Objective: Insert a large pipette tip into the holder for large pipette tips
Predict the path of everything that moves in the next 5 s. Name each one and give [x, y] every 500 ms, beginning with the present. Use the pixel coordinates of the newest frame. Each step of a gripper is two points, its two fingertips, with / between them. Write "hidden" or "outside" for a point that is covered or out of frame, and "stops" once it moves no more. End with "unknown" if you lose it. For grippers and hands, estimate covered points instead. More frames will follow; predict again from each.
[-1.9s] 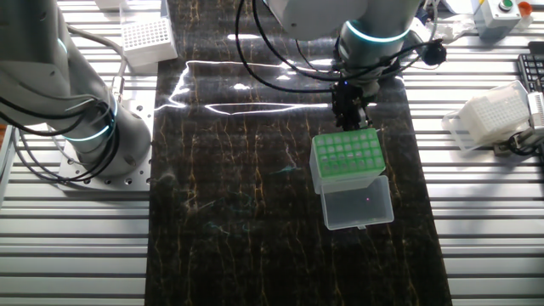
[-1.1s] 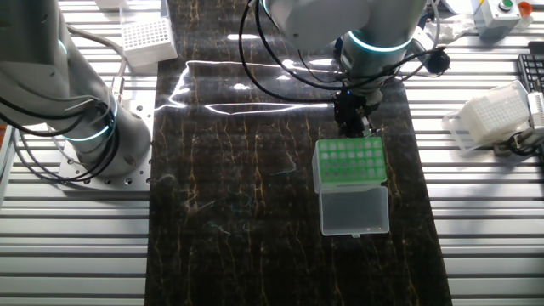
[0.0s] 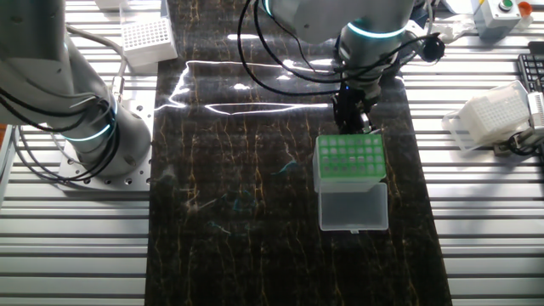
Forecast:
large clear pipette tip: [354, 137] [354, 138] [354, 131] [354, 124] [354, 119] [346, 105] stops
gripper: [344, 140]/[348, 146] [345, 143]/[349, 149] [349, 141]/[352, 147] [353, 136]/[355, 138] [350, 115]/[351, 118] [344, 105]/[345, 108] [343, 103]/[344, 109] [333, 102]/[335, 114] [330, 99]/[331, 105] [325, 98]/[327, 105] [324, 98]/[326, 104]

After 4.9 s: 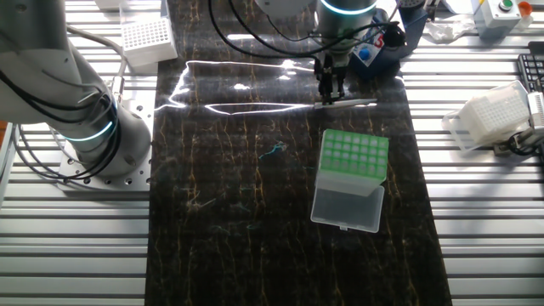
large clear pipette tip: [343, 103] [343, 103] [343, 103] [343, 103] [344, 103] [344, 104] [347, 96] [348, 88] [345, 81] [342, 76] [342, 74]
gripper: [325, 98]/[326, 104] [324, 99]/[325, 106] [322, 101]/[323, 107] [320, 103]/[321, 110] [320, 105]/[321, 110] [321, 105]/[322, 109] [323, 94]/[323, 98] [323, 84]/[323, 88] [318, 79]/[318, 82] [316, 73]/[316, 77] [315, 71]/[314, 75]

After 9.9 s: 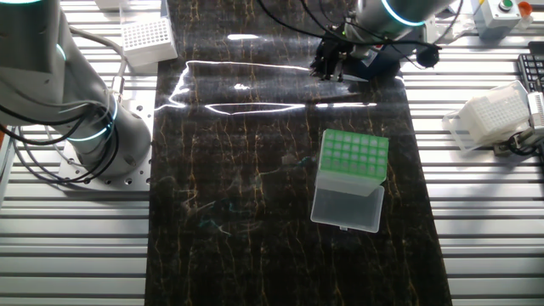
large clear pipette tip: [341, 76] [342, 74] [343, 71] [343, 68] [344, 67] [347, 64] [348, 63] [346, 65] [343, 67] [344, 65] [348, 59]
gripper: [314, 72]/[314, 76] [314, 70]/[314, 74] [316, 63]/[315, 67] [316, 62]/[316, 66] [316, 60]/[316, 64] [319, 56]/[319, 60] [317, 61]/[317, 65] [314, 65]/[313, 69] [313, 65]/[314, 69] [313, 65]/[314, 69] [317, 57]/[318, 61]

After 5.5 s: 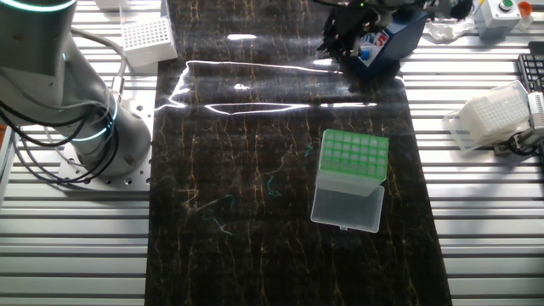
large clear pipette tip: [350, 53] [343, 59] [339, 67] [339, 68] [338, 68] [338, 68] [338, 68] [338, 68] [338, 68] [341, 66] [347, 62]
gripper: [319, 56]/[320, 60] [310, 71]/[311, 75] [307, 76]/[308, 80] [308, 76]/[309, 80] [307, 77]/[308, 81] [308, 77]/[309, 81] [308, 77]/[309, 81] [308, 77]/[308, 81] [308, 77]/[309, 81] [310, 76]/[311, 80] [315, 69]/[316, 73]

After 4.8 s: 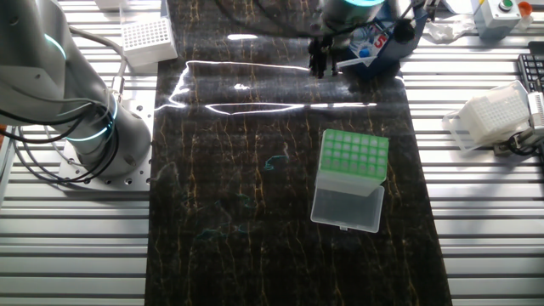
gripper: [314, 70]/[314, 74] [315, 69]/[315, 73] [315, 68]/[315, 72] [315, 68]/[315, 73] [312, 69]/[312, 73] [314, 68]/[314, 73] [312, 68]/[312, 72] [313, 61]/[313, 65] [317, 56]/[317, 61] stops

